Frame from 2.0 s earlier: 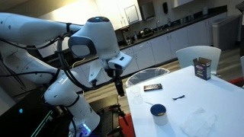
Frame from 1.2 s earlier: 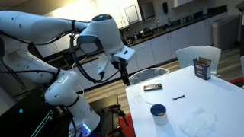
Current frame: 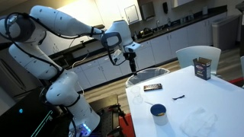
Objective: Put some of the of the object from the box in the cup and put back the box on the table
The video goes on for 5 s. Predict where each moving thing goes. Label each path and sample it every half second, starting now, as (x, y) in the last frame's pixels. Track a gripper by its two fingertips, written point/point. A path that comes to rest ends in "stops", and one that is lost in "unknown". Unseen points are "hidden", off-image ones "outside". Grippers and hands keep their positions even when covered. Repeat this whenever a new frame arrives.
gripper: (136, 75)/(135, 68) (144, 76)/(143, 70) (147, 80)/(146, 74) (147, 83)/(146, 77) (149, 84)/(147, 79) (149, 87)/(147, 82) (150, 88)/(149, 83) (149, 87)/(148, 82) (147, 87)/(147, 81) (146, 89)/(147, 84) (146, 90)/(147, 85)

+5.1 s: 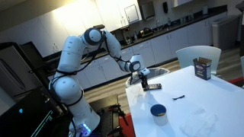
brown M&M's candy box: (152, 87) (152, 87) (153, 87) (155, 87) (156, 87) (156, 89) (153, 92) (151, 95) (148, 98) (150, 98) (151, 98)
gripper: (146, 90)/(147, 85) (146, 91)/(147, 86) (147, 90)/(148, 86) (149, 90)/(150, 87) (149, 90)/(151, 87) (148, 91)/(152, 87) (145, 93)/(150, 89) (139, 95)/(145, 91) (140, 96)/(146, 92) (141, 96)/(147, 91) (142, 96)/(148, 92)

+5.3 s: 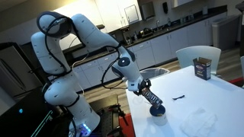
gripper: (143, 96)/(149, 91) (143, 96)/(149, 91) (143, 96)/(149, 91) (144, 95)/(149, 90) (144, 94)/(149, 89) (145, 93)/(150, 88) (145, 92)/(151, 87) (143, 89)/(149, 84) (142, 90)/(147, 85) stops

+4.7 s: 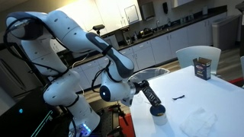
brown M&M's candy box: (152, 96) (151, 97) (151, 99) (152, 97) (150, 95) (150, 98) (151, 103) (152, 105) (154, 107) (155, 101) (159, 92)
gripper: (142, 89)/(148, 85) (141, 89)/(147, 85) (142, 90)/(148, 87) (142, 91)/(148, 87) (141, 91)/(147, 86) (141, 96)/(146, 91) (143, 103)/(148, 98) (143, 105)/(149, 100) (146, 109)/(152, 104) (146, 105)/(152, 99) (152, 95)/(156, 89)

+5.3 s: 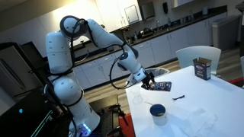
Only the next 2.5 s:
brown M&M's candy box: (161, 86) (162, 87) (167, 88) (168, 87) (169, 90) (169, 91)
gripper: (152, 90)/(155, 84) (153, 91)/(155, 85) (159, 92)/(160, 87) (160, 92)/(161, 87) (161, 90)/(162, 83) (163, 86)/(166, 78)

